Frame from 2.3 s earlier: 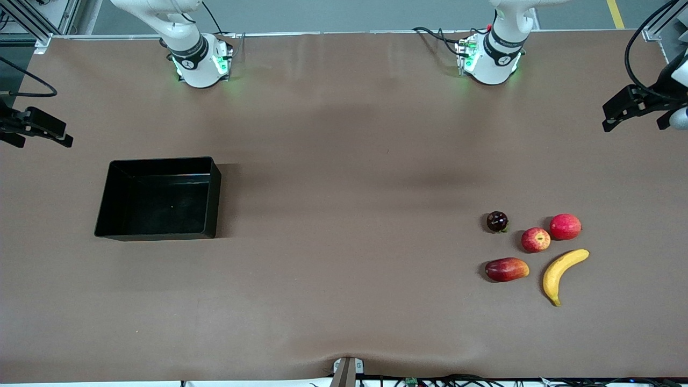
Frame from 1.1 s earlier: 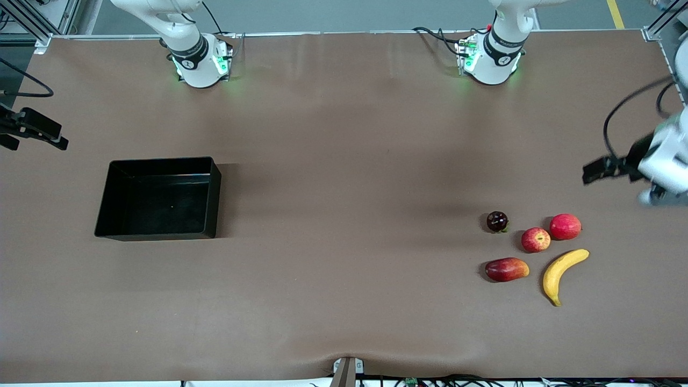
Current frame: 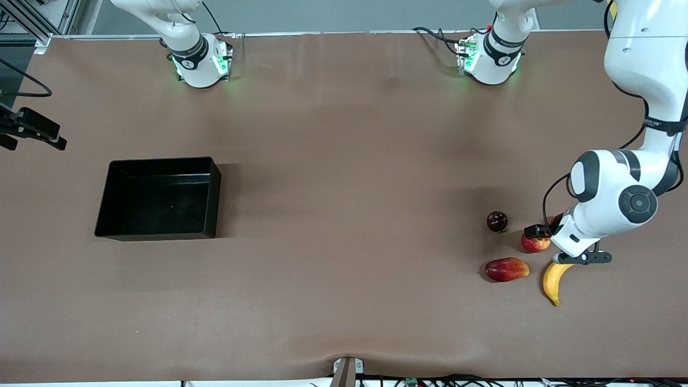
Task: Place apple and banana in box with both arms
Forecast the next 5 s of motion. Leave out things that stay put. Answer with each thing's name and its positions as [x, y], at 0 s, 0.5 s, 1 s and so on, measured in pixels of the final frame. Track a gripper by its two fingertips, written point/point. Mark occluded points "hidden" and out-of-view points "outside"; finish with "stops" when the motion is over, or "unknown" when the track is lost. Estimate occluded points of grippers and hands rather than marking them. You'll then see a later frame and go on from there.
black box: [159, 199] [159, 199] [159, 199] [159, 199] [159, 199] [159, 199] [159, 199] [162, 193] [178, 187] [233, 188] [315, 189]
red-yellow apple: [535, 240] [535, 240] [536, 240] [548, 236] [527, 220] [493, 211] [484, 209] stops
robot's left gripper: [528, 236]/[558, 235] [519, 240]/[548, 239] [523, 241]/[544, 241] [536, 237]/[560, 235] [515, 220]/[540, 216] [478, 212]/[502, 205] [469, 210]/[492, 202] stops
robot's right gripper: [17, 146]/[63, 146] [13, 151]/[59, 151] [12, 152]/[58, 153] [17, 157]/[60, 159] [35, 162]/[71, 167] [68, 194]/[98, 195] [99, 205]/[116, 203] [108, 203]/[110, 203] [110, 193]/[112, 192] [166, 195]/[168, 195] [269, 188]/[271, 188]

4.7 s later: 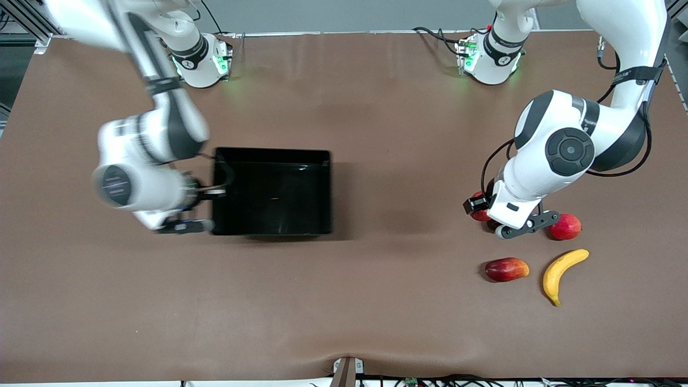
black box: [271, 191] [348, 187] [353, 188] stops
red-yellow apple: [484, 209] [479, 204] hidden hidden [389, 175] [387, 179] hidden hidden [386, 180] stops
robot's left gripper: [471, 210]/[494, 202] [466, 206]/[489, 199] [459, 201]/[482, 194] [429, 186]/[450, 178] [393, 180]/[412, 170] [377, 179]/[395, 171] [375, 183]/[394, 175] [371, 187]/[397, 177] [414, 210]/[445, 198] [511, 234]/[547, 229] [561, 252]/[596, 260]
robot's right gripper: [215, 194]/[217, 194] [294, 187]/[296, 187] [302, 189]/[307, 189] [260, 196]/[288, 199] [169, 195]/[205, 203] [81, 168]/[122, 173] [47, 135]/[90, 135] [40, 133]/[84, 133] stops

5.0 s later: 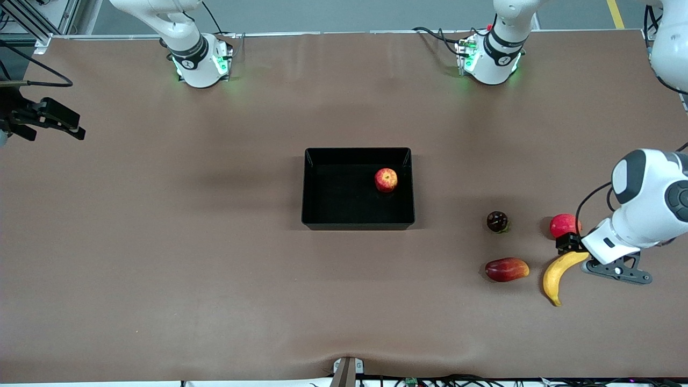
yellow banana: [560, 274] [560, 274] [564, 276] [568, 277] [575, 275] [535, 250] [448, 220] [386, 202] [349, 197] [340, 198] [342, 198]
robot's left gripper: [561, 252]/[596, 260] [549, 257]/[580, 272] [548, 258]/[572, 273] [561, 269]/[572, 276] [569, 263]/[581, 272] [523, 244]/[536, 248] [436, 217]/[449, 218] [364, 196]/[377, 194] [332, 196]/[344, 195] stops

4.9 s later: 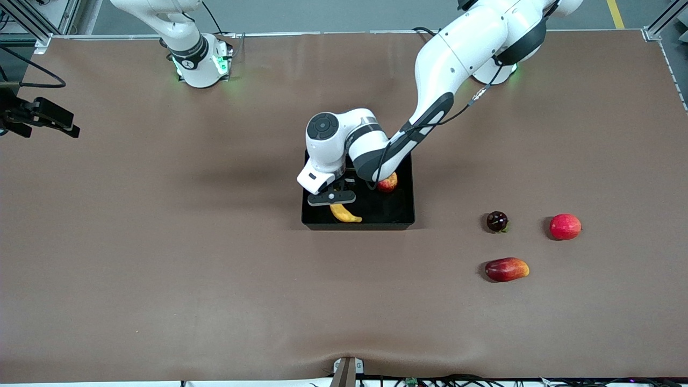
robot's left gripper: [327, 197]/[338, 196] [322, 208]/[350, 206] [407, 229]/[444, 221] [517, 207]/[562, 205] [561, 179]/[610, 178] [580, 163]/[631, 160] [594, 161]/[646, 159] [591, 153]/[641, 150] [588, 130]/[637, 126] [582, 112]/[631, 109] unknown

